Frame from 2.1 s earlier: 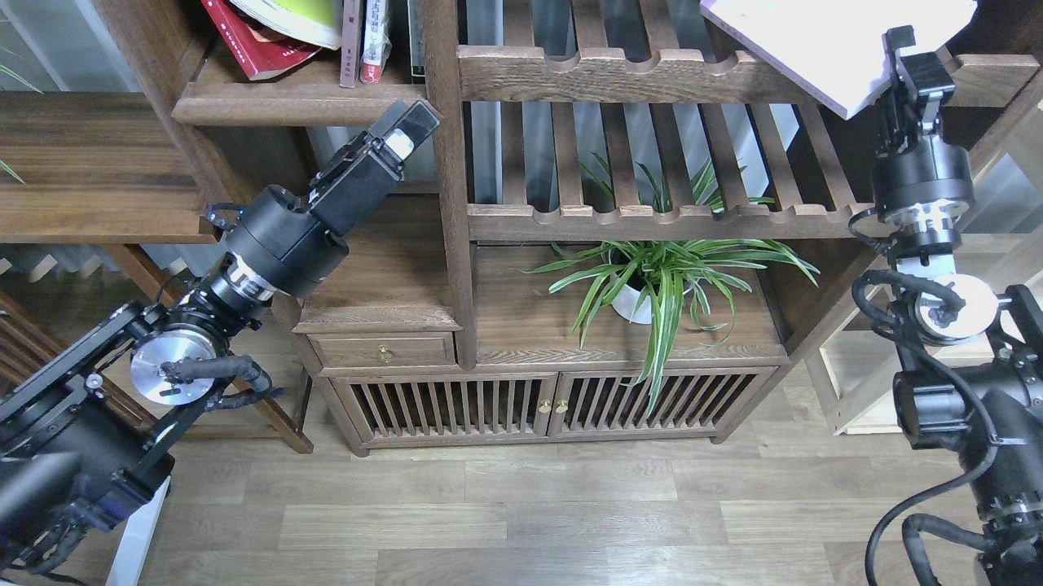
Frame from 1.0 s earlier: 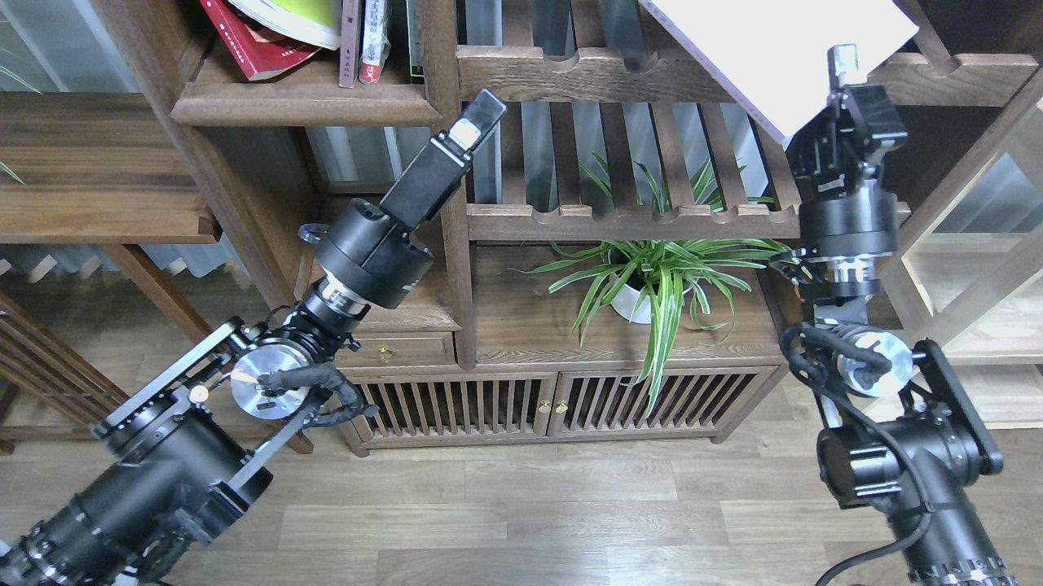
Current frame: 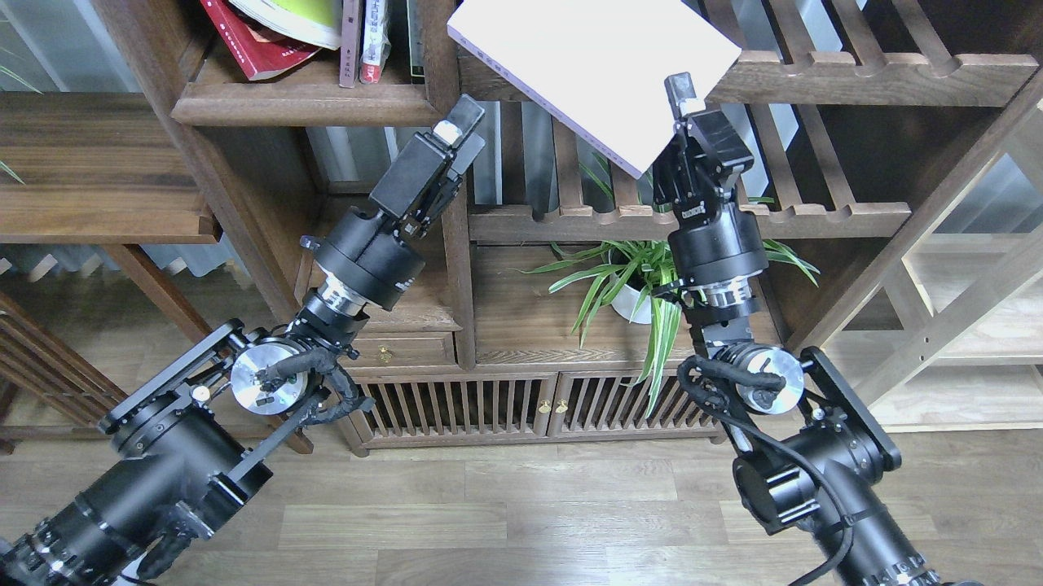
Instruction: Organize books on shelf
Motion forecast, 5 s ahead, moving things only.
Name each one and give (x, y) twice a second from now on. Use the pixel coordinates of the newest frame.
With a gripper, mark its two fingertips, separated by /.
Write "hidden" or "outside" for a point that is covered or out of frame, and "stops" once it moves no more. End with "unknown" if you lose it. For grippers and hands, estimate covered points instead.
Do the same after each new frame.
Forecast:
white book: (595, 39) (561, 50) (536, 58) (518, 62) (514, 59) (510, 56) (500, 55) (481, 58) (431, 59) (374, 38) (260, 0)
robot's left gripper: (450, 86)/(529, 152) (451, 49)/(532, 116) (448, 30)/(519, 91) (475, 20)/(510, 49) (480, 21)/(500, 37) (478, 22)/(479, 23) (473, 24)/(474, 24) (460, 29)/(462, 31) (394, 16)/(396, 18) outside outside
robot's right gripper: (663, 82)/(661, 83) (607, 105)/(605, 106) (597, 111)/(595, 111) (597, 110)/(595, 111) (597, 109)/(594, 110) (598, 109)/(592, 112) (619, 96)/(573, 113) (641, 80)/(585, 99) (676, 47)/(615, 65) (678, 51)/(614, 69) (679, 68)/(614, 87)

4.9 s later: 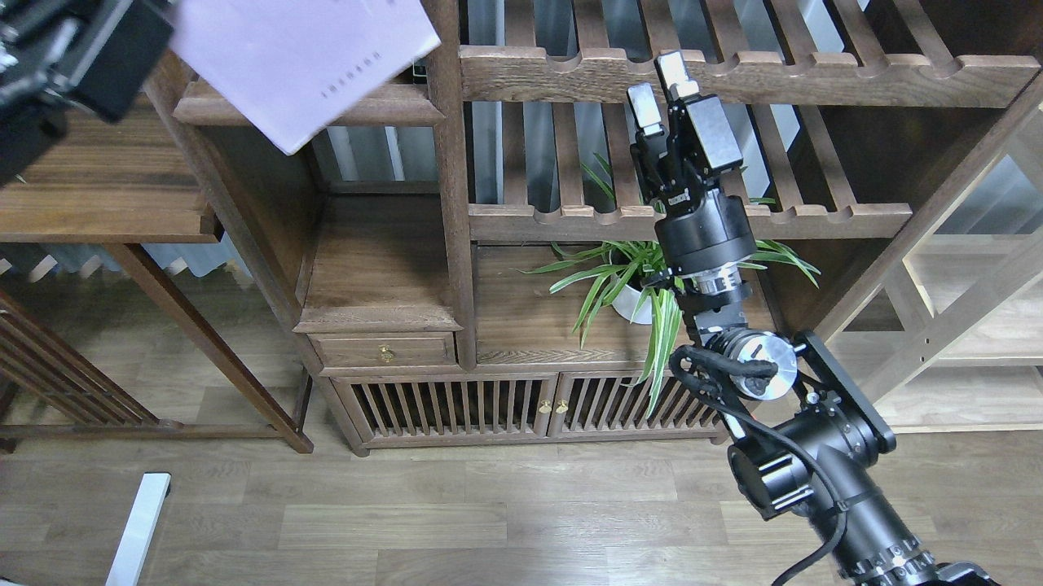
white book: (280, 0) (158, 0) (220, 0) hidden hidden hidden (274, 0) (273, 0) (287, 0) (298, 0) (302, 0)
robot's right gripper: (676, 66)/(610, 85) (711, 81)/(646, 103) (769, 95)/(703, 114) (800, 109)/(734, 124) (823, 105)/(756, 117) (837, 113)/(769, 124) (838, 113)/(771, 124) (843, 111)/(775, 123) (844, 111)/(775, 123) stops

